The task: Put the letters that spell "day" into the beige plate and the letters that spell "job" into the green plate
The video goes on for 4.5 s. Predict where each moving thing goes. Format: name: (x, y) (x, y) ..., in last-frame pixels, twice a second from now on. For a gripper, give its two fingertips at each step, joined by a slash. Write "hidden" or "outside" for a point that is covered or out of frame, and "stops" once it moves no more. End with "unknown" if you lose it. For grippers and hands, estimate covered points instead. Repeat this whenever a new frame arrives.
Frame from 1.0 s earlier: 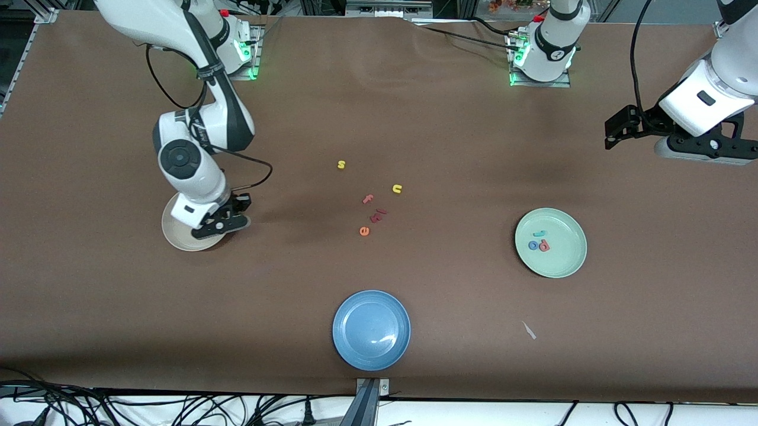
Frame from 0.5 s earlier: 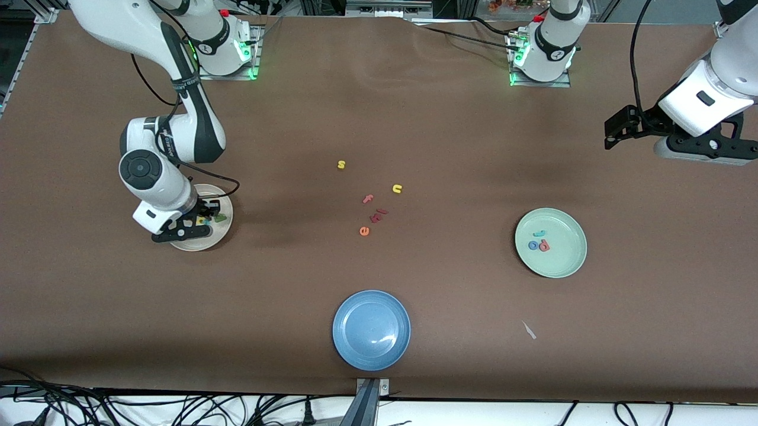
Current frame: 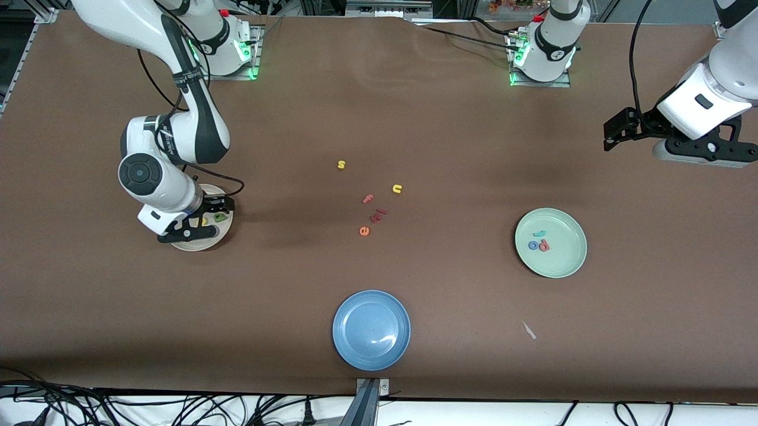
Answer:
robot's right gripper: (191, 215)/(225, 211) (196, 201)/(233, 199) (158, 167)/(200, 165) (95, 131)/(141, 129) (85, 132)/(130, 129) (83, 138)/(128, 136) (84, 141)/(129, 139) stops

